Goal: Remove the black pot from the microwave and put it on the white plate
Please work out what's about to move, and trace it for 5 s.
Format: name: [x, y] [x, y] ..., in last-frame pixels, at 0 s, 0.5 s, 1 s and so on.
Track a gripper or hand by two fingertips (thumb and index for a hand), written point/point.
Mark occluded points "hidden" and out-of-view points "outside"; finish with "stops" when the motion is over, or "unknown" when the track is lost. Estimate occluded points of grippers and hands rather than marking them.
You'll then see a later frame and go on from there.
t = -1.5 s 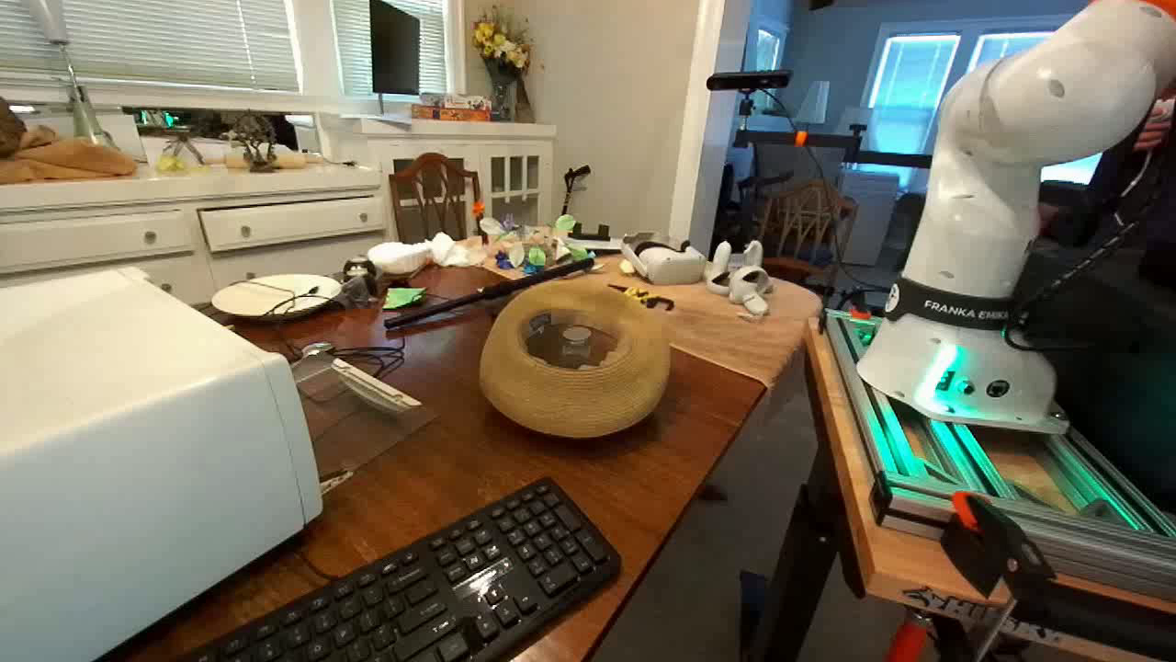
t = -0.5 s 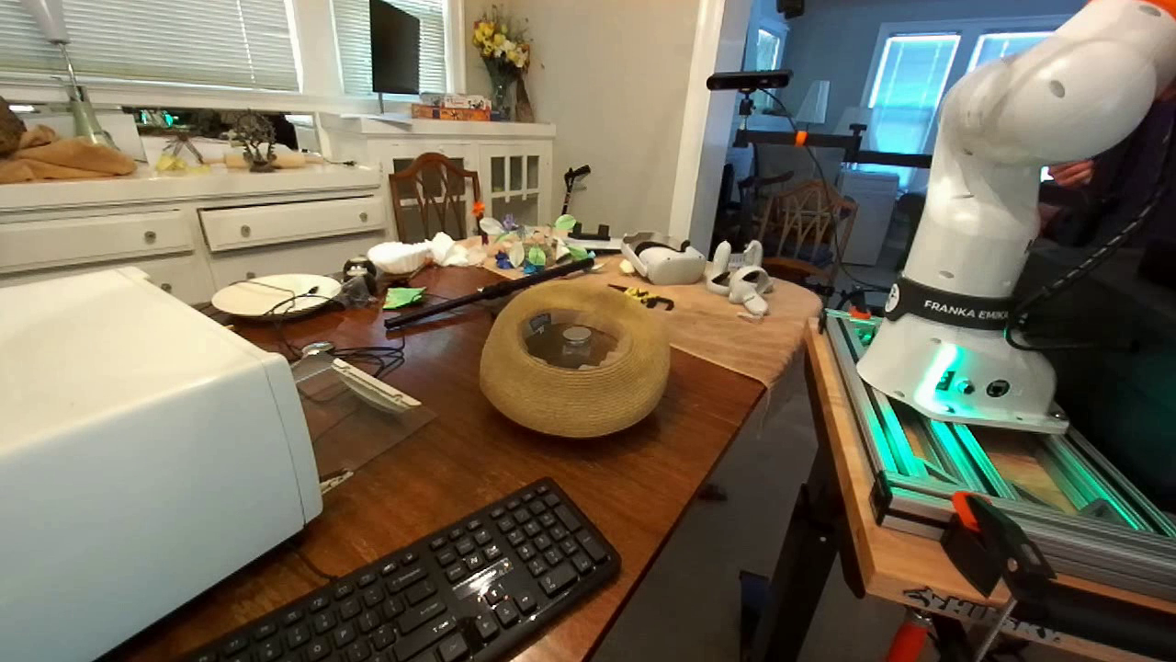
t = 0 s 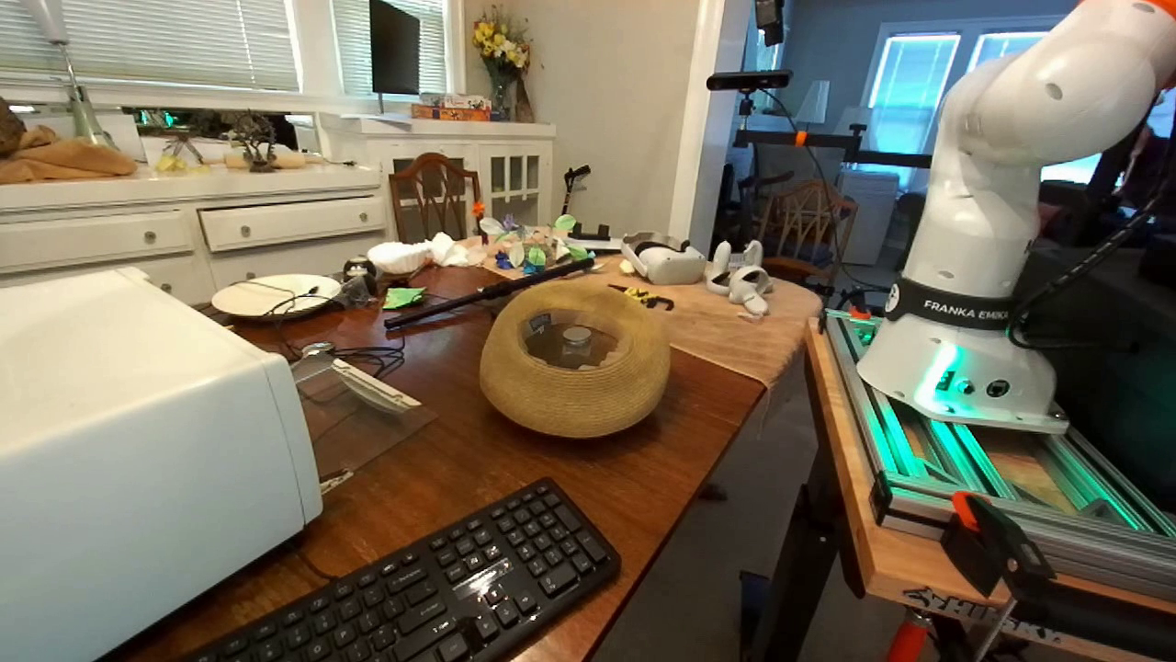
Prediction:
gripper: [773, 46]/[767, 30] [773, 45]/[767, 30] [773, 45]/[767, 30] [742, 80]/[733, 62] [666, 160]/[656, 130] [599, 224]/[580, 191] [600, 213]/[581, 179] [560, 267]/[541, 225] [478, 335]/[460, 289] [389, 352]/[362, 298] [365, 357]/[337, 303]

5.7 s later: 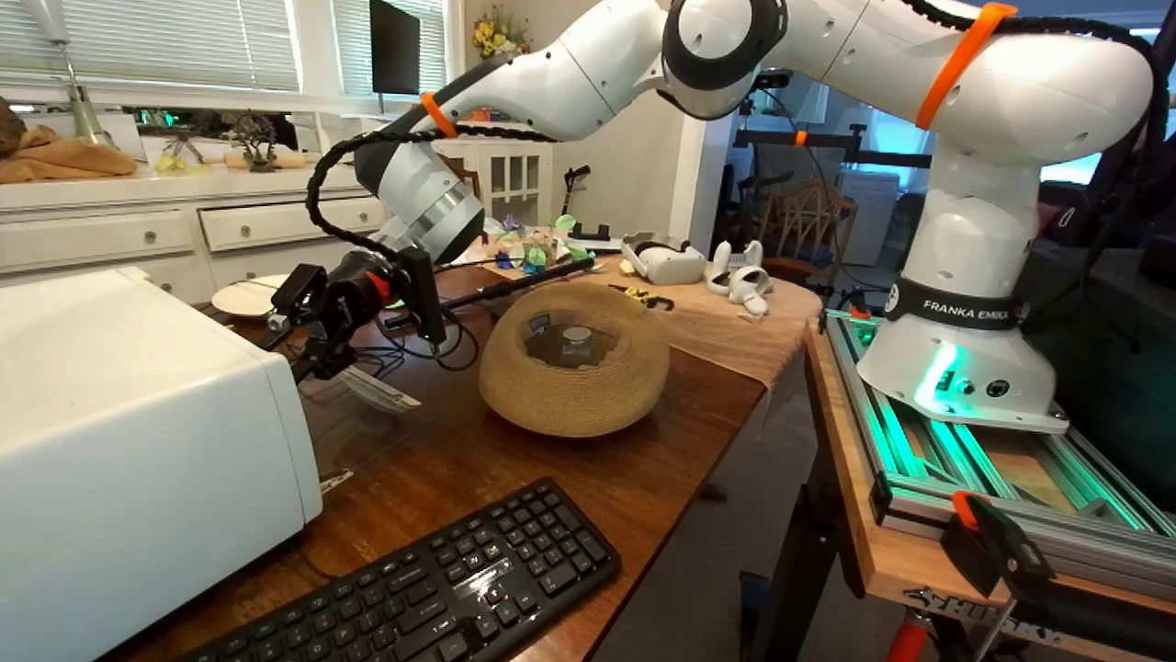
white toaster oven: [147, 456] [147, 456] [147, 456] [144, 457] [140, 460] [128, 465] stops
gripper: [285, 391]/[265, 354] [244, 410]/[223, 376] [221, 429]/[204, 405] [200, 423]/[187, 404] [186, 428]/[175, 413] [170, 448]/[158, 434] [157, 448]/[156, 448] [181, 397]/[181, 397] [245, 319]/[245, 318] [253, 376]/[253, 375] [191, 421]/[190, 420]

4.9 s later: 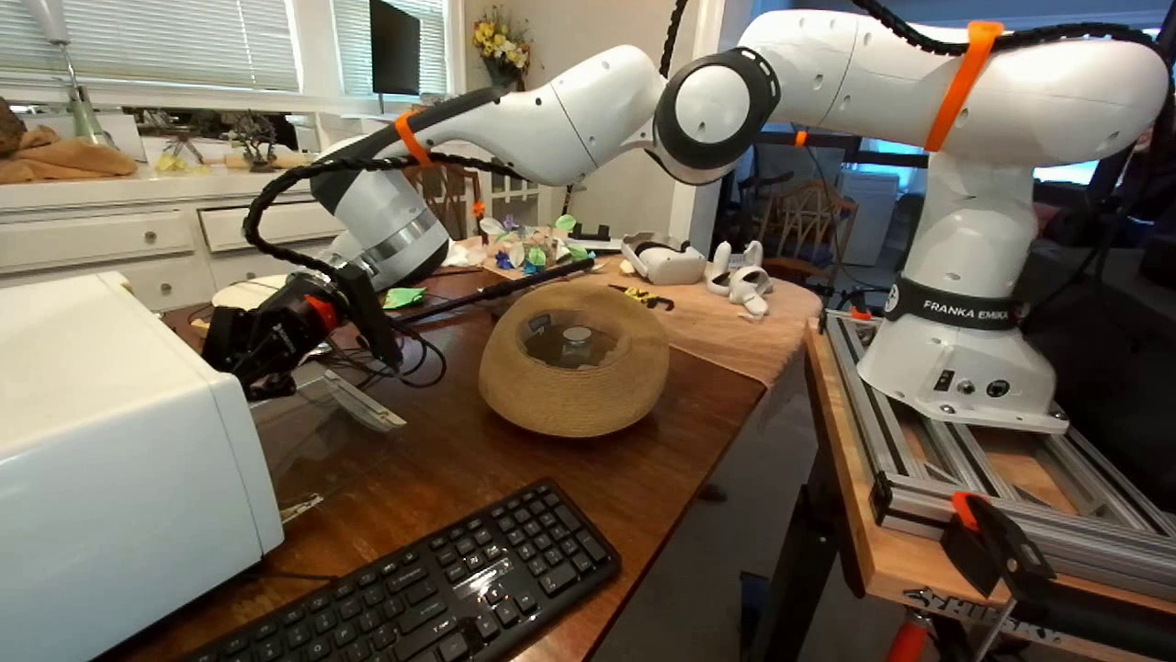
small black pot: hidden hidden hidden hidden hidden hidden hidden hidden hidden [153, 349] [208, 349]
gripper: [195, 417]/[195, 417] [191, 430]/[172, 411] [193, 440]/[149, 394] [160, 452]/[138, 429] [148, 453]/[131, 438] [135, 470]/[119, 461] [123, 471]/[112, 465] [111, 471]/[108, 469] [156, 417]/[152, 415] [217, 335]/[214, 332] [277, 309]/[274, 306]

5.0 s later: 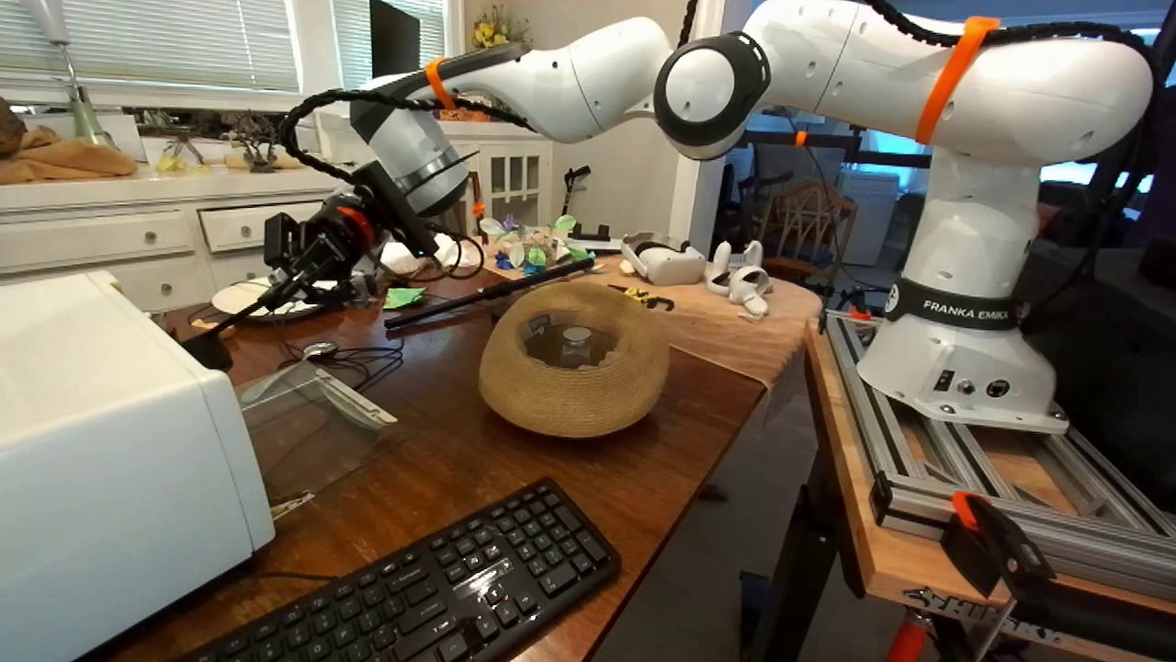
small black pot: [208, 349] [239, 346] [199, 326] [170, 303] [162, 294] [189, 272] [207, 258] [221, 235] [227, 217] stops
gripper: [277, 309]/[274, 306] [306, 300]/[302, 297] [264, 297]/[261, 295] [234, 284]/[231, 282] [236, 291]/[233, 289] [256, 270]/[254, 268] [265, 264]/[264, 262] [269, 246]/[268, 243] [265, 230]/[264, 227] stops

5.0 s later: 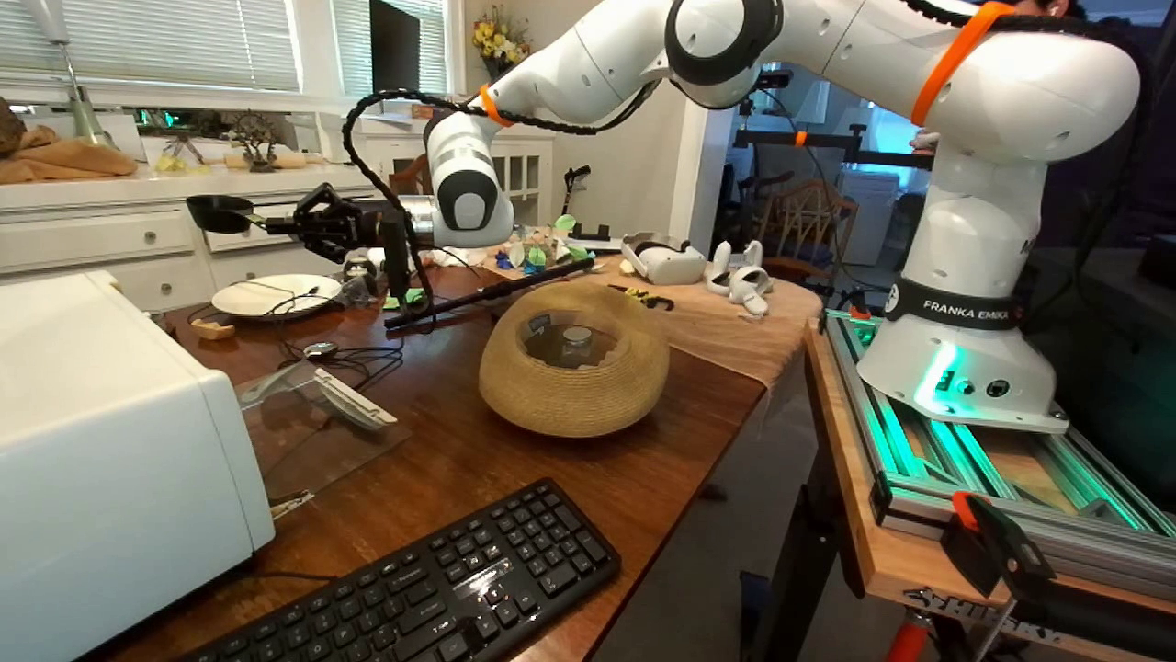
small black pot: [224, 215] [220, 221] [176, 259] [158, 281] [162, 263] [206, 240] [241, 247] [266, 266] [291, 286] stops
human hand: [922, 132]/[911, 143] outside [915, 154]/[904, 171] [891, 164]/[880, 176] [880, 167]/[870, 179] [886, 170]/[877, 183] [888, 173]/[879, 187] [886, 175]/[877, 190] [884, 178]/[875, 194] [884, 178]/[875, 195] outside
gripper: [267, 230]/[266, 228] [266, 236]/[265, 233] [225, 268]/[224, 265] [192, 294]/[190, 291] [196, 265]/[194, 262] [220, 249]/[218, 246] [298, 237]/[297, 234] [299, 272]/[298, 270] [304, 278]/[302, 275] [310, 287]/[300, 272] [324, 297]/[296, 257]

